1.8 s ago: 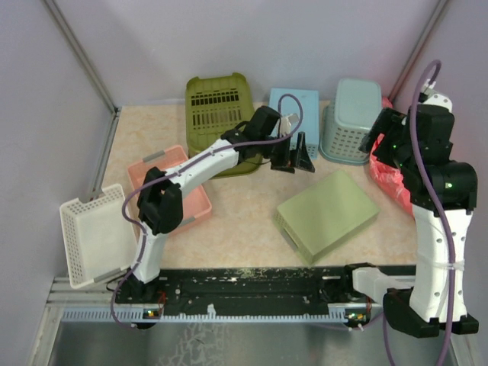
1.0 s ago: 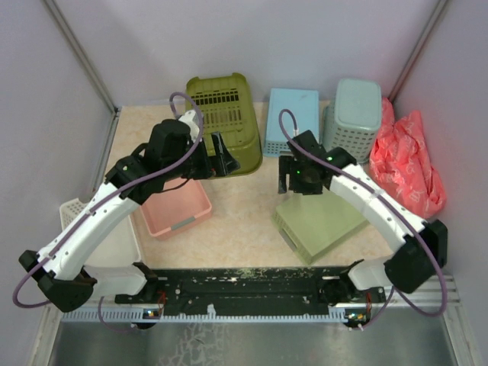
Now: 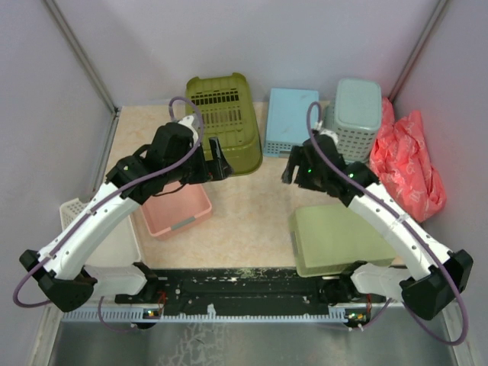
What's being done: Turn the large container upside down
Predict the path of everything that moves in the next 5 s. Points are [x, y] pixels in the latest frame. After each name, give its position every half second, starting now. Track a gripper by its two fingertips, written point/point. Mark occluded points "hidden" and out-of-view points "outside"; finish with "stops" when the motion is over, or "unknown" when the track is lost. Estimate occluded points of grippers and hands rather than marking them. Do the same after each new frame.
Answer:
light green basket: [343, 237] [345, 237] [371, 235] stops
pink perforated basket: [170, 191] [170, 191] [170, 191] [170, 191] [170, 192] [169, 192] [192, 165] [240, 163] [270, 221] [272, 236] [270, 225]
robot's left gripper: [205, 173]/[231, 169] [175, 166]/[202, 156] [180, 168]/[207, 160] [170, 195]/[197, 187] [190, 201]/[211, 193] [203, 198]/[203, 198] [194, 165]/[194, 165] [214, 186]/[214, 186] [241, 230]/[241, 230] [239, 222]/[239, 222] [233, 210]/[233, 210]
robot's right gripper: [283, 177]/[305, 182] [268, 238]/[290, 238] [306, 218]/[327, 225] [269, 205]/[289, 208] [268, 205]/[288, 209] [271, 207]/[290, 210] [273, 198]/[293, 202] [316, 153]/[339, 161] [332, 153]/[356, 162] [336, 154]/[360, 164] [337, 156]/[362, 165]

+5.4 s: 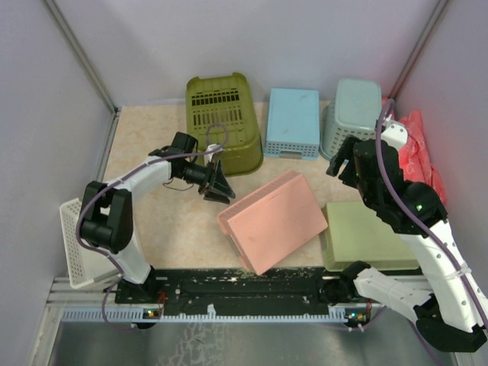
pink perforated basket: [272, 221] [259, 222] stops
white perforated basket: [100, 236] [100, 236] [100, 236] [108, 230] [134, 214] [168, 170] [176, 173] [171, 177] [160, 179] [145, 195] [143, 197]
robot's left gripper: [230, 202]/[235, 196] [202, 180]/[222, 177] [126, 210]/[150, 194] [132, 214]/[146, 201] [161, 187]/[161, 187] [166, 140]/[166, 140] [168, 153]/[168, 153] [158, 161]/[160, 156] [132, 164]/[137, 159] [93, 166]/[116, 151] [164, 178]/[191, 172]
robot's right gripper: [334, 159]/[358, 168] [310, 168]/[334, 174] [298, 172]/[320, 175] [293, 173]/[315, 175] [289, 172]/[311, 173] [290, 171]/[312, 171] [286, 168]/[308, 168] [284, 167]/[307, 168] [284, 168]/[306, 168] [282, 168]/[304, 168] [310, 144]/[335, 152]

